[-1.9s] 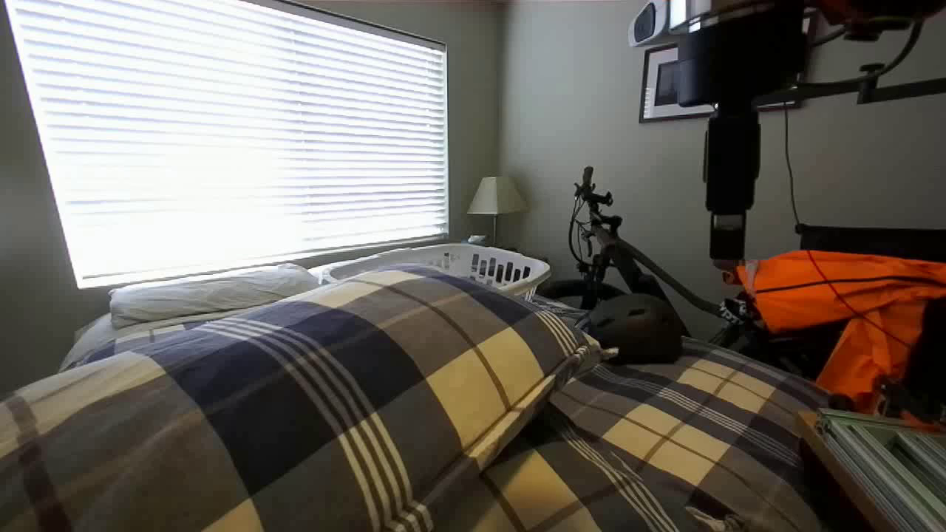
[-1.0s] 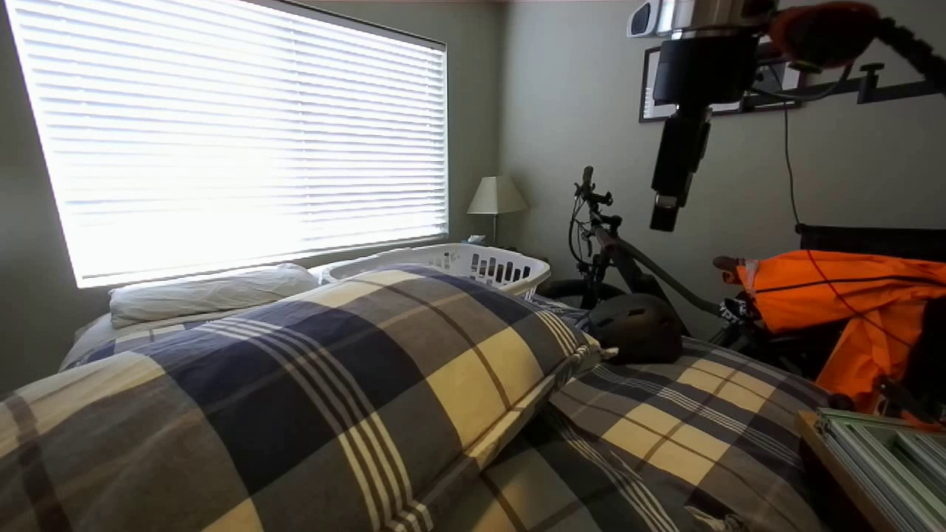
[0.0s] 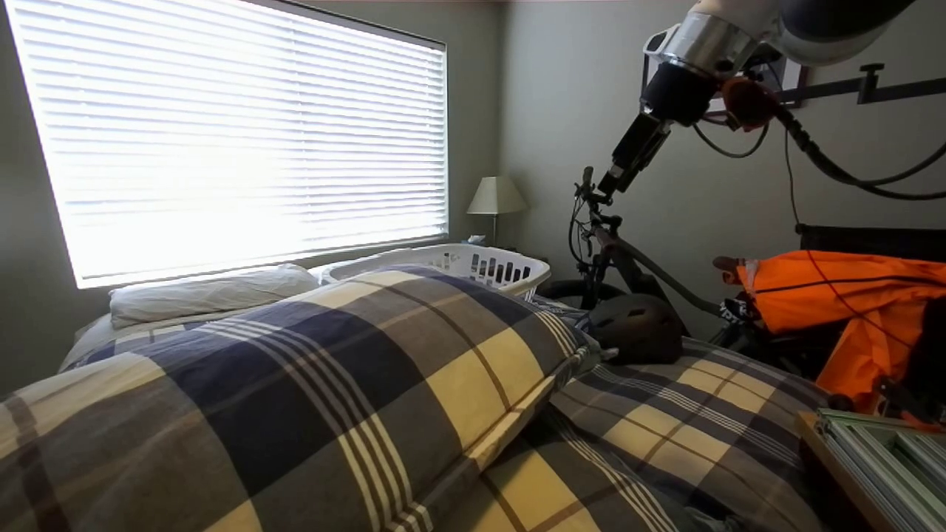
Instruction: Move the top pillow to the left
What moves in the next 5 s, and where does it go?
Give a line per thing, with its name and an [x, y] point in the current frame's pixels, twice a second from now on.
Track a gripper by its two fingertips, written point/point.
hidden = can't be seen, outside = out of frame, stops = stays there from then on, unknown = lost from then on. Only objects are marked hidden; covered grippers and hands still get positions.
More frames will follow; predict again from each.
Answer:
gripper: [617, 190]/[604, 193] [617, 212]/[599, 204] [581, 227]/[565, 201] [555, 254]/[535, 225] [520, 289]/[496, 269] [484, 279]/[461, 257] [478, 282]/[455, 259] [478, 282]/[455, 259] [468, 290]/[445, 266] [457, 302]/[442, 287] [439, 301]/[436, 297]

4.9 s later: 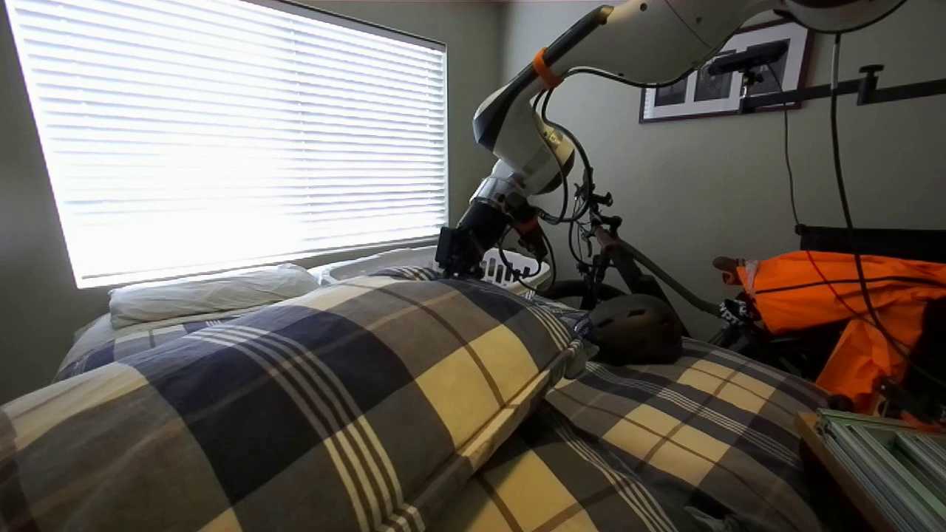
plaid pillow: [312, 403] [314, 406] [322, 408] [342, 406] [361, 402] [369, 403] [374, 403] [377, 402] [460, 399] [544, 396] [533, 395]
gripper: [442, 301]/[438, 297] [423, 298]/[421, 295] [423, 283]/[420, 279] [468, 286]/[463, 282] [537, 293]/[533, 289] [557, 285]/[553, 282] [558, 287]/[553, 284] [572, 291]/[567, 288] [647, 255]/[641, 253] [682, 235]/[676, 233] [660, 240]/[650, 237]

